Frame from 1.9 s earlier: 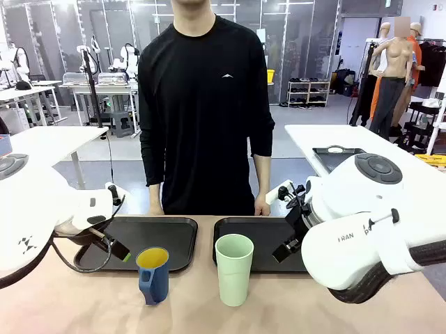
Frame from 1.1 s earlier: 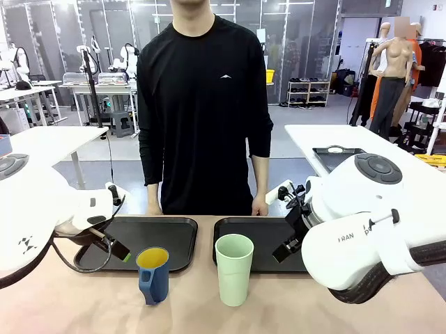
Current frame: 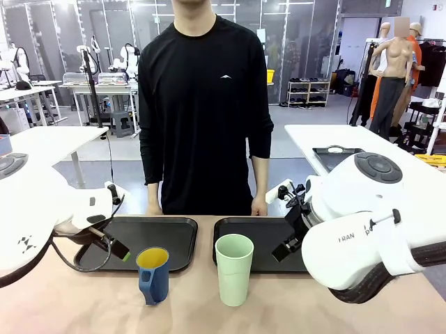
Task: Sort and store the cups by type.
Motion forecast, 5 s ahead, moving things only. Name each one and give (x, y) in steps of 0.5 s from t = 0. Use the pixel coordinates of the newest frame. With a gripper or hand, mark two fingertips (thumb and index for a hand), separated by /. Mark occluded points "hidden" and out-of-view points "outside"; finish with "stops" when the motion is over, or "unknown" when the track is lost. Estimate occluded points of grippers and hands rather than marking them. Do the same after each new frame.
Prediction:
hand on the left: (162, 222)/(157, 230) (161, 222)/(156, 230) (160, 222)/(155, 230) (160, 222)/(155, 230) (160, 222)/(155, 230) (160, 222)/(155, 230) (160, 222)/(155, 230) (153, 218)/(148, 226) (150, 217)/(146, 224) (154, 219)/(149, 227) (157, 221)/(152, 229)
hand on the right: (252, 215)/(259, 219) (252, 215)/(259, 219) (252, 215)/(258, 219) (250, 215)/(257, 219) (249, 215)/(256, 219) (248, 215)/(255, 219) (229, 203)/(236, 209) (217, 188)/(231, 204) (210, 181)/(228, 202) (212, 184)/(229, 207) (213, 187)/(229, 211)
robot's left gripper: (126, 256)/(103, 241) (125, 222)/(99, 209) (127, 208)/(99, 195) (127, 209)/(99, 195) (112, 218)/(86, 208) (101, 220)/(76, 215) stops
robot's right gripper: (300, 239)/(277, 256) (300, 206)/(269, 221) (303, 190)/(268, 206) (304, 189)/(269, 205) (323, 195)/(290, 203) (338, 202)/(308, 205) (339, 207)/(309, 207) (338, 207)/(308, 207) (338, 207)/(309, 207) (338, 207)/(309, 207) (340, 210)/(314, 219)

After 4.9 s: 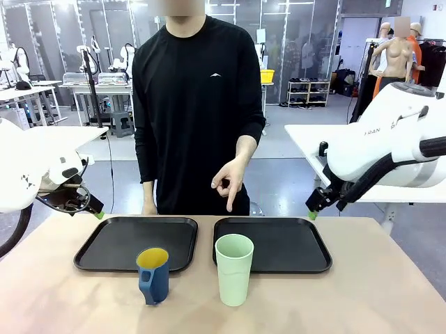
robot's right gripper: (338, 209)/(310, 214) (351, 201)/(340, 224) (336, 211)/(342, 239) (338, 214)/(348, 242) (330, 221)/(340, 249) (293, 246)/(303, 274) (261, 257)/(272, 288) (257, 266)/(266, 297) (255, 254)/(260, 281) (253, 245)/(256, 271) (253, 247)/(256, 273)

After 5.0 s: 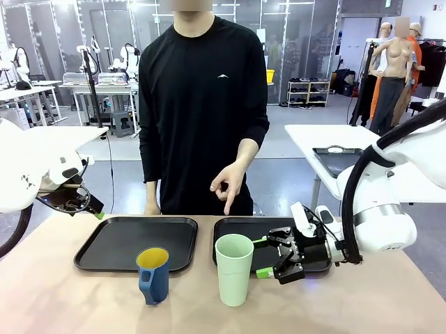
light green cup: (233, 269) (233, 269) (233, 269) (232, 270) (231, 271) (229, 270) (228, 270) (230, 264) (232, 257) (237, 251) (239, 248)
hand on the right: (212, 190)/(226, 214) (211, 191)/(225, 215) (210, 191)/(224, 215) (210, 191)/(224, 215) (210, 191)/(224, 215) (210, 190)/(224, 214) (210, 190)/(224, 214) (231, 201)/(240, 214) (251, 211)/(256, 214) (247, 210)/(253, 214) (245, 210)/(251, 214)
robot's right gripper: (253, 247)/(256, 273) (248, 249)/(252, 275) (243, 250)/(248, 275) (236, 253)/(243, 278) (228, 258)/(237, 283) (219, 262)/(229, 287) (218, 265)/(228, 289) (217, 267)/(225, 287) (222, 250)/(231, 271) (229, 243)/(237, 265) (228, 244)/(236, 266)

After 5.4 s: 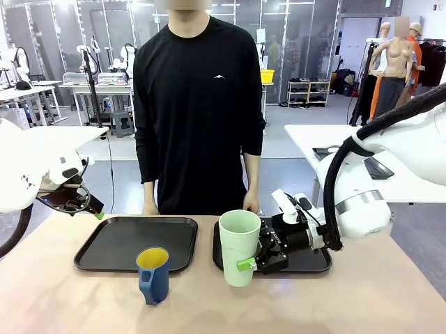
light green cup: (239, 248) (239, 248) (239, 248) (239, 248) (241, 248) (270, 225) (284, 206) (286, 202) (283, 206) (281, 211) (279, 216)
hand on the left: (157, 221)/(153, 230) (156, 219)/(151, 228) (151, 217)/(146, 226) (148, 216)/(143, 224) (153, 217)/(148, 226) (157, 218)/(152, 227) stops
hand on the right: (244, 210)/(250, 214) (236, 131)/(242, 132) (225, 135)/(238, 148) (220, 172)/(236, 195) (221, 174)/(235, 198) (224, 176)/(238, 200) (225, 176)/(238, 200) (225, 176)/(238, 200) (224, 175)/(237, 200) (224, 177)/(234, 196) (225, 179)/(231, 192)
robot's right gripper: (228, 244)/(236, 266) (228, 244)/(236, 266) (228, 244)/(236, 266) (228, 244)/(236, 266) (229, 245)/(237, 267) (257, 225)/(264, 244) (279, 199)/(282, 215) (280, 196)/(283, 210) (277, 203)/(279, 216) (272, 212)/(272, 224) (271, 217)/(271, 229)

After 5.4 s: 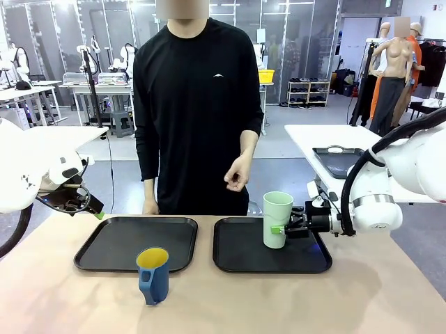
hand on the left: (158, 219)/(153, 227) (160, 220)/(155, 228) (161, 221)/(156, 229) (162, 222)/(157, 230) (162, 222)/(157, 230) (163, 222)/(158, 230) (163, 222)/(158, 230) (163, 222)/(158, 230) (164, 221)/(159, 230) (169, 193)/(163, 199) (162, 78)/(150, 65)
hand on the right: (226, 180)/(229, 188) (234, 194)/(239, 199) (243, 207)/(249, 210) (248, 213)/(255, 216) (250, 214)/(257, 217) (252, 214)/(259, 217) (251, 214)/(258, 217) (251, 214)/(258, 217) (249, 214)/(256, 217) stops
robot's right gripper: (271, 217)/(271, 229) (273, 217)/(273, 230) (279, 220)/(279, 232) (291, 223)/(292, 236) (311, 225)/(311, 237) (313, 225)/(313, 238) (313, 225)/(313, 238) (313, 225)/(313, 238) (337, 225)/(335, 242) (357, 239)/(354, 259) (358, 240)/(356, 260)

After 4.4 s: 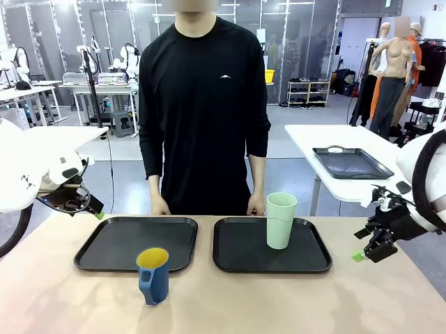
hand on the left: (170, 216)/(165, 225) (164, 101)/(152, 92) (169, 137)/(154, 144) (176, 196)/(158, 224) (178, 197)/(159, 224) (181, 198)/(159, 225) (181, 199)/(158, 226) (182, 201)/(159, 227) (184, 202)/(161, 228) stops
hand on the right: (248, 214)/(255, 216) (248, 213)/(254, 215) (246, 204)/(251, 207) (245, 197)/(249, 200) (250, 204)/(255, 207) (255, 211)/(262, 213) stops
robot's left gripper: (101, 217)/(76, 213) (101, 217)/(76, 213) (101, 217)/(76, 213) (101, 217)/(76, 213) (95, 213)/(73, 204) (77, 236)/(78, 214) (49, 251)/(70, 228) (47, 253)/(68, 229) (60, 258)/(80, 233) (76, 277)/(96, 249) (75, 280)/(98, 250)

